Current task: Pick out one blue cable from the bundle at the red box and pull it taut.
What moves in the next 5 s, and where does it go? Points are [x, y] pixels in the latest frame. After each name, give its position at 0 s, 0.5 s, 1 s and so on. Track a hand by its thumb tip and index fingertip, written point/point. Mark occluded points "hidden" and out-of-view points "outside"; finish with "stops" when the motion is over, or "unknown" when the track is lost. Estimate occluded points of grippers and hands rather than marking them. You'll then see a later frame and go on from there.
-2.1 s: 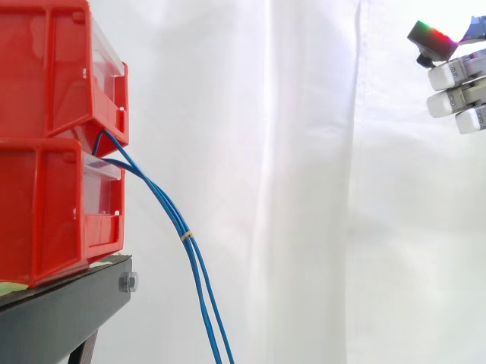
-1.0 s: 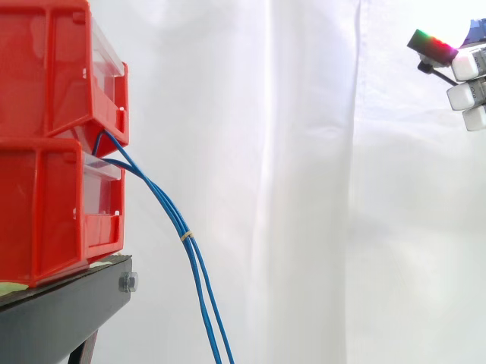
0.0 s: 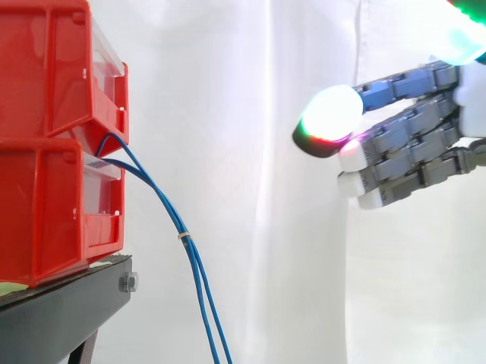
blue cable: [187, 240] [187, 240] [187, 240] [187, 240] [187, 240] [187, 240] [187, 240] [195, 238] [206, 236] [217, 234] [232, 230]
blue cable: [175, 217] [175, 217] [175, 217] [175, 217] [175, 217] [175, 217] [175, 217] [183, 216] [193, 215] [204, 214] [215, 209]
blue cable: [190, 238] [190, 238] [190, 238] [190, 238] [190, 238] [190, 238] [190, 238] [198, 237] [209, 235] [219, 234] [235, 232]
tan cable tie: [183, 235] [183, 235] [183, 235] [183, 235] [183, 235] [183, 235] [182, 234] [190, 232] [202, 228] [213, 225] [230, 224]
five-fingered robot hand: [448, 36]/[332, 114] [410, 108]/[289, 175] [362, 168]/[252, 225] [315, 182]/[216, 234] [307, 177]/[212, 232] [292, 196]/[195, 258] [266, 231]/[167, 299] [263, 223]/[166, 290] [265, 204]/[173, 270] [267, 186]/[180, 249] [261, 195]/[198, 246]

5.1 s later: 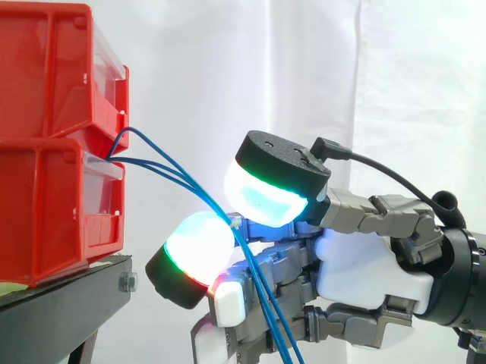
blue cable: [235, 230] [241, 228] [248, 212] [254, 196] [258, 188] [257, 190] [257, 193] [257, 194] [257, 194] [257, 193] [252, 192]
blue cable: [217, 208] [225, 206] [229, 187] [234, 168] [237, 158] [238, 162] [238, 167] [239, 169] [240, 170] [241, 193] [230, 195]
blue cable: [238, 231] [244, 228] [251, 211] [259, 194] [263, 185] [263, 187] [262, 190] [262, 191] [263, 191] [274, 190] [272, 188]
tan cable tie: [233, 224] [239, 221] [240, 198] [240, 174] [241, 162] [242, 166] [244, 171] [246, 176] [250, 182] [261, 212] [257, 214]
five-fingered robot hand: [260, 197]/[201, 245] [261, 187]/[210, 242] [256, 167]/[210, 215] [250, 147]/[211, 188] [246, 133]/[211, 172] [246, 126]/[209, 175] [245, 119]/[208, 178] [244, 123]/[207, 180] [243, 145]/[209, 182] [262, 178]/[213, 178] [271, 183]/[207, 178]

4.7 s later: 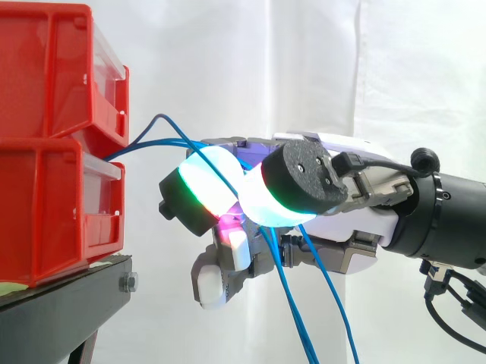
blue cable: [255, 193] [251, 190] [252, 186] [252, 185] [252, 183] [251, 183] [249, 183] [246, 192] [249, 187] [251, 184] [264, 205]
blue cable: [237, 194] [228, 195] [229, 194] [224, 199] [219, 203] [215, 207] [211, 210] [206, 222] [212, 220] [219, 218] [236, 230]
blue cable: [275, 190] [271, 187] [271, 187] [267, 184] [264, 181] [262, 181] [261, 181] [257, 191] [260, 187] [263, 185] [273, 200]
tan cable tie: [259, 215] [257, 212] [261, 212] [267, 223] [273, 234] [269, 241] [261, 244] [254, 257] [256, 250] [261, 248] [290, 265]
five-fingered robot hand: [270, 201]/[213, 178] [266, 167]/[204, 176] [250, 148]/[205, 173] [255, 171]/[205, 171] [261, 195]/[206, 168] [263, 205]/[204, 168] [263, 209]/[201, 168] [260, 183]/[198, 179] [246, 112]/[185, 169] [241, 101]/[180, 166] [253, 141]/[207, 206]

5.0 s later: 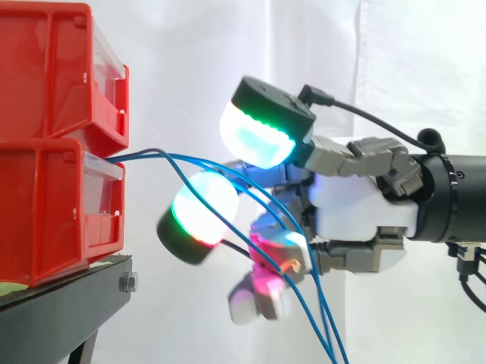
blue cable: [264, 205] [257, 212] [269, 197] [282, 181] [287, 167] [296, 156] [293, 129] [301, 123] [316, 148] [327, 160] [333, 163]
blue cable: [235, 231] [244, 226] [254, 216] [263, 207] [264, 194] [249, 195] [178, 211] [183, 236] [180, 235] stops
blue cable: [273, 200] [269, 204] [281, 190] [293, 177] [303, 169] [312, 159] [248, 147] [183, 231] stops
tan cable tie: [289, 265] [294, 254] [294, 234] [293, 214] [294, 204] [281, 215] [214, 273] [213, 321] [209, 324] [207, 326] [206, 327]
five-fingered robot hand: [252, 139]/[207, 204] [261, 166]/[219, 234] [265, 150]/[223, 207] [268, 134]/[227, 180] [275, 125]/[230, 162] [287, 123]/[233, 150] [293, 111]/[225, 120] [286, 93]/[222, 117] [272, 89]/[227, 147] [271, 97]/[230, 163] [271, 104]/[231, 169]

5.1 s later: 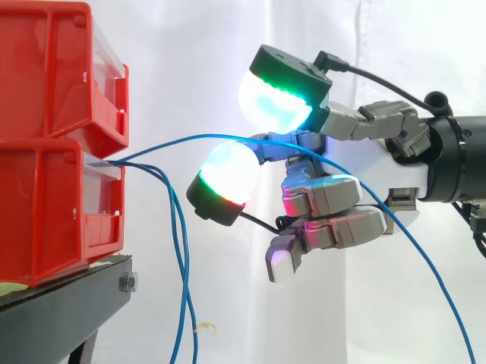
blue cable: [333, 164] [336, 165] [347, 157] [342, 152] [331, 128] [322, 109] [318, 112] [297, 107] [288, 109] [283, 108] [280, 105]
tan cable tie: [206, 327] [206, 327] [207, 328] [207, 329] [207, 329] [208, 330] [205, 333] [204, 335] [205, 338] [205, 342] [205, 346]
five-fingered robot hand: [271, 105]/[232, 170] [274, 112]/[240, 177] [293, 134]/[271, 183] [287, 138]/[267, 177] [284, 103]/[256, 151] [281, 74]/[247, 129] [282, 64]/[245, 120] [286, 63]/[245, 117] [288, 73]/[248, 115] [291, 77]/[249, 114] [294, 77]/[249, 113]

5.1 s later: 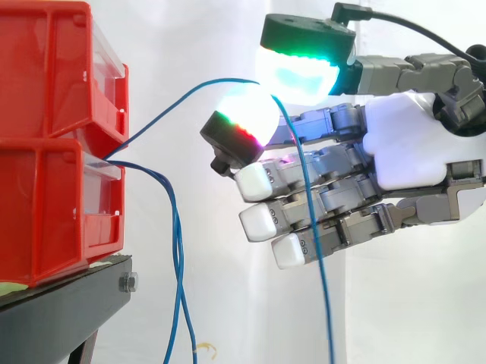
blue cable: [279, 105] [288, 126] [302, 144] [316, 163] [328, 155] [333, 133] [330, 123] stops
blue cable: [175, 235] [172, 234] [157, 231] [142, 228] [135, 227] [132, 227] stops
blue cable: [179, 231] [178, 231] [176, 231] [173, 231] stops
five-fingered robot hand: [295, 77]/[249, 113] [306, 100]/[260, 134] [330, 128]/[284, 162] [355, 155]/[308, 189] [371, 150]/[323, 185] [376, 126]/[328, 161] [371, 116]/[323, 151] stops

